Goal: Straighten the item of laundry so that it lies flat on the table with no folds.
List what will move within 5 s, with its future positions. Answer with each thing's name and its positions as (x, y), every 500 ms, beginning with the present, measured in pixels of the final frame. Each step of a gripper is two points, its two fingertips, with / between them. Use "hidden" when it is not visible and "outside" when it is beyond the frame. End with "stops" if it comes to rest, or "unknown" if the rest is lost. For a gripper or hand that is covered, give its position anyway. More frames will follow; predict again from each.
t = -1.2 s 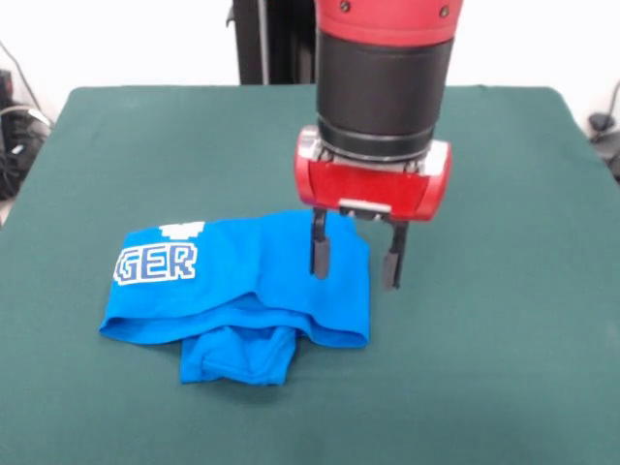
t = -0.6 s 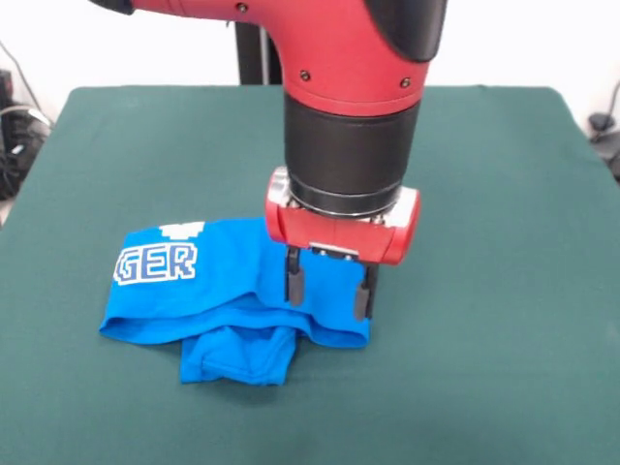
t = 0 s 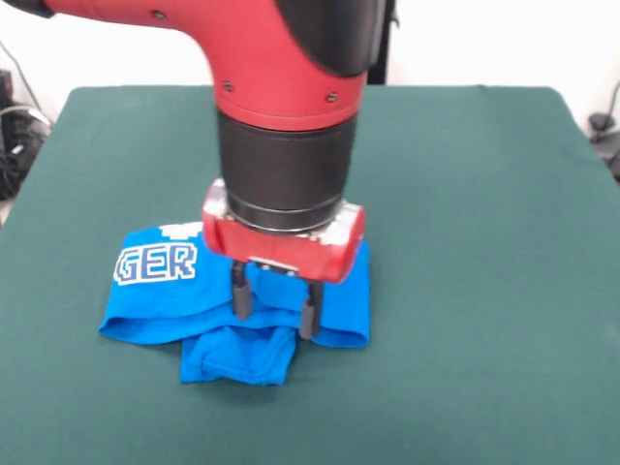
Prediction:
blue printed T-shirt: (242, 289) (242, 289) (242, 289) (242, 289) (242, 289) (242, 289) (242, 289) (242, 287) (241, 285) (239, 282) (266, 270)
gripper: (306, 336)/(257, 321) (251, 339)/(203, 322) (253, 341)/(205, 324) (262, 353)/(216, 337) (280, 366)/(237, 351) (281, 378)/(238, 362) (287, 381)/(245, 367) (304, 369)/(264, 357) (282, 348)/(282, 348) (285, 325)/(285, 325) (300, 248)/(300, 248)

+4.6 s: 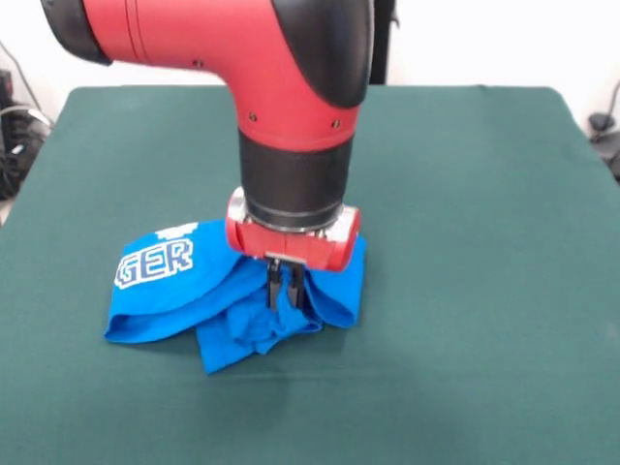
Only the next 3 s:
blue printed T-shirt: (239, 282) (272, 267) (274, 132) (259, 89) (189, 103) (196, 103) (249, 74)
gripper: (286, 318)/(286, 318) (301, 225)/(301, 225) (295, 65)/(295, 65) outside outside outside outside

